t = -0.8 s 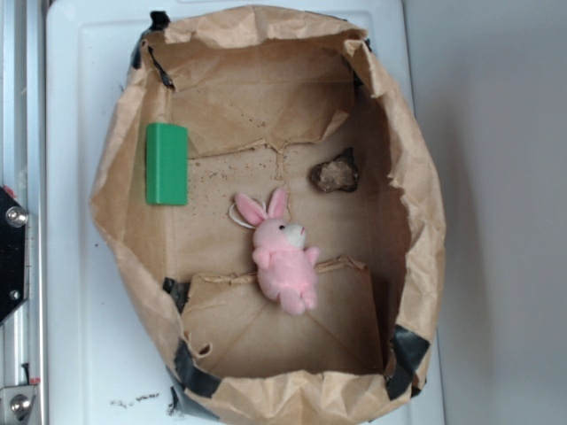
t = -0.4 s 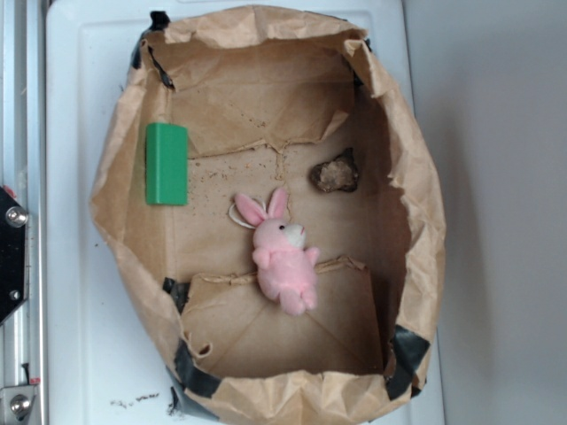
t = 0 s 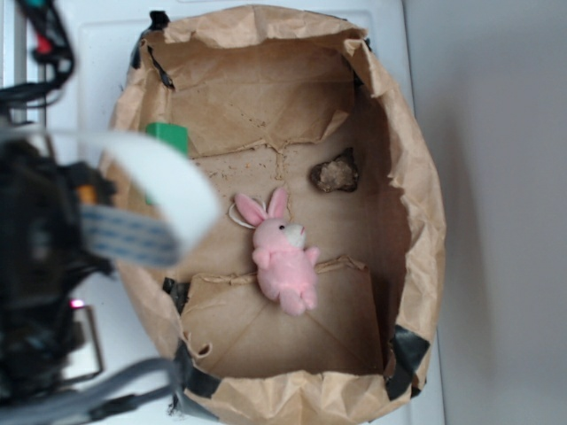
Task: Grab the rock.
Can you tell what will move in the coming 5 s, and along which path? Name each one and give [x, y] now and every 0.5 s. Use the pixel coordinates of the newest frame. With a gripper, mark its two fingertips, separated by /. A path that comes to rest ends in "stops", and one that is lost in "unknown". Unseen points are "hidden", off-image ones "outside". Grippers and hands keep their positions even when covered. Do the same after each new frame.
black robot gripper: [75, 341]/[75, 173] [161, 311]/[168, 158] [247, 282]/[260, 143] [286, 266]/[300, 133] [313, 241]/[320, 113] [346, 222]/[346, 102] [360, 225]/[355, 113] [362, 226]/[355, 127] [343, 211]/[341, 149] [311, 227]/[315, 185] [291, 244]/[296, 200]

